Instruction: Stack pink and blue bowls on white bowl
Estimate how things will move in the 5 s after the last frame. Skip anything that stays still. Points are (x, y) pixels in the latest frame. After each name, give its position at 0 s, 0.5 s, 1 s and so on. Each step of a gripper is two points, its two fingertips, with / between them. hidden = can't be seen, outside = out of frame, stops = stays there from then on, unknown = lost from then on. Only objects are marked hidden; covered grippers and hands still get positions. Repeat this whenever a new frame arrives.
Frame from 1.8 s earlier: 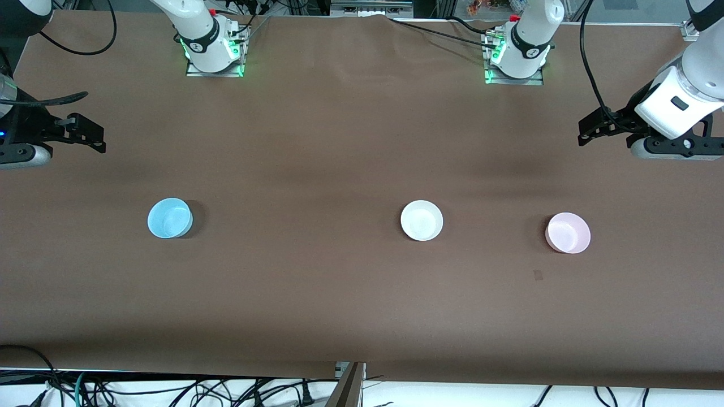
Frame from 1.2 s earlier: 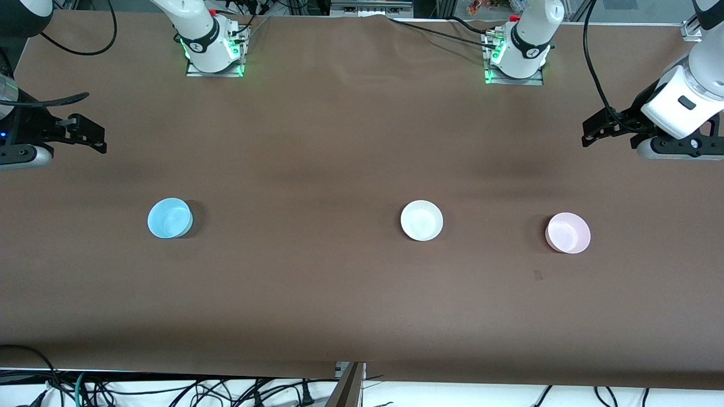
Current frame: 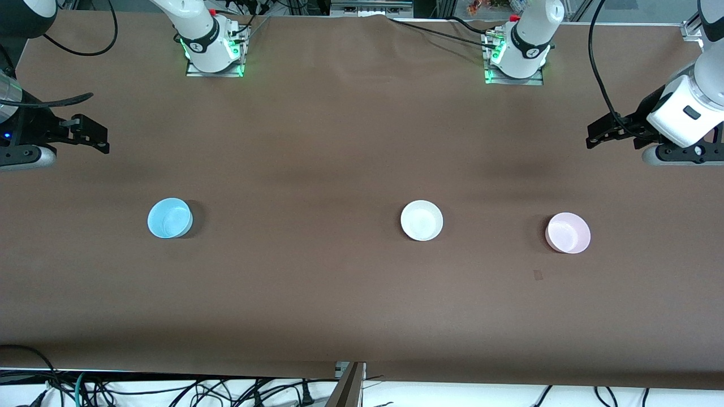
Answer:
pink bowl: (568, 233) (568, 233) (568, 233) (568, 233) (568, 233) (568, 233) (565, 229) (559, 226) (511, 219) (456, 220) (427, 223)
robot's left gripper: (589, 144)/(633, 144) (590, 150)/(632, 149) (586, 192)/(626, 194) (597, 228)/(633, 242) (581, 227)/(610, 243) (573, 231)/(597, 245) (578, 238)/(582, 240) (575, 238)/(576, 239) (542, 230)/(543, 231) (462, 222)/(463, 223) (445, 229)/(446, 229)
robot's right gripper: (57, 154)/(105, 150) (57, 154)/(105, 150) (55, 154)/(104, 150) (58, 157)/(106, 152) (58, 157)/(106, 152) (60, 159)/(108, 154) (68, 165)/(114, 161) (74, 168)/(117, 165) (96, 198)/(134, 195) (111, 219)/(145, 217) (122, 216)/(153, 216)

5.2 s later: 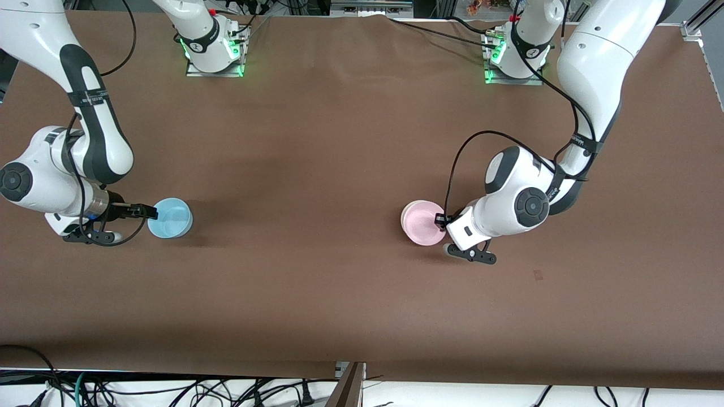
blue bowl: (170, 218) (170, 218) (170, 218) (168, 219) (164, 220) (168, 220) (179, 218) (212, 213) (252, 207) (297, 203) (365, 208)
robot's left gripper: (442, 227)/(443, 227) (442, 224)/(443, 224) (444, 222)/(445, 222) (438, 220)/(439, 220) (437, 219)/(438, 219) (439, 220)/(439, 220) (438, 220)/(439, 220) (431, 219)/(451, 224) (482, 211)/(518, 216) (563, 160)/(606, 170) (583, 129)/(629, 139)
robot's right gripper: (124, 215)/(153, 216) (131, 219)/(159, 219) (140, 222)/(160, 222) (151, 222)/(152, 222) (147, 221)/(147, 221) (148, 220)/(148, 220) (159, 221)/(160, 221) (171, 222)/(171, 222) (206, 217)/(207, 217) (273, 203)/(274, 203) (344, 205)/(344, 205)

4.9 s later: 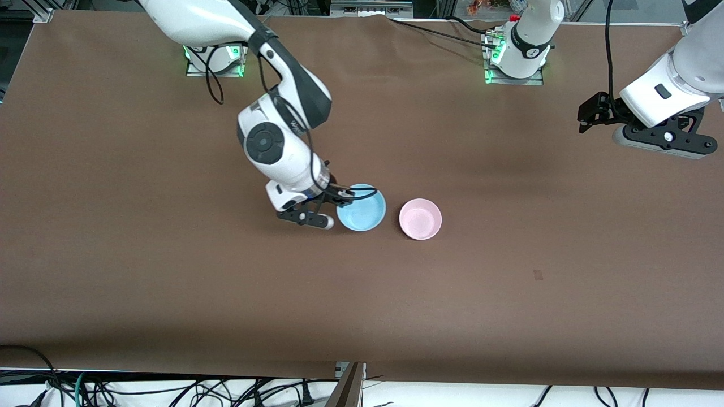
blue bowl: (361, 208) (399, 209) (416, 214) (423, 213) (423, 213) (423, 211) (423, 210) (422, 210) (421, 212) stops
robot's left gripper: (583, 129)/(629, 138) (590, 158)/(635, 167) (610, 162)/(658, 167) (607, 143)/(655, 148) stops
robot's right gripper: (339, 205)/(340, 205) (378, 207)/(379, 207) (396, 212)/(396, 213) (403, 212)/(403, 212) (403, 211)/(403, 211) (404, 209)/(404, 209) (403, 210)/(403, 210) (402, 210)/(402, 210) (400, 210)/(400, 210) (392, 210)/(405, 212) (357, 212)/(390, 213)

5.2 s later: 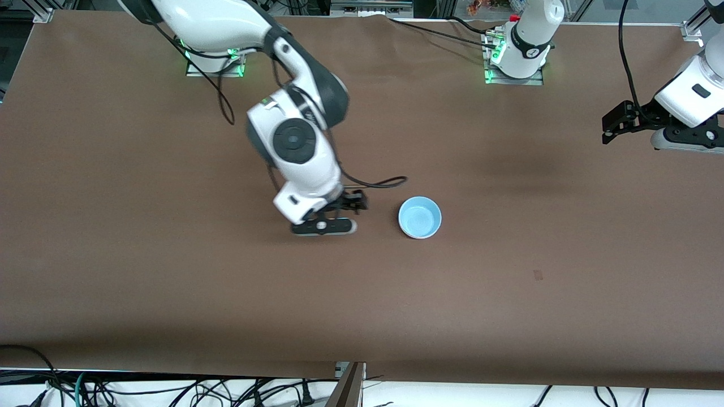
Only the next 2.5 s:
robot's right gripper: (316, 213)/(352, 211) (212, 197)/(253, 188) (132, 175)/(178, 168) (72, 147)/(121, 145) (66, 131)/(115, 131) (58, 121)/(107, 121)

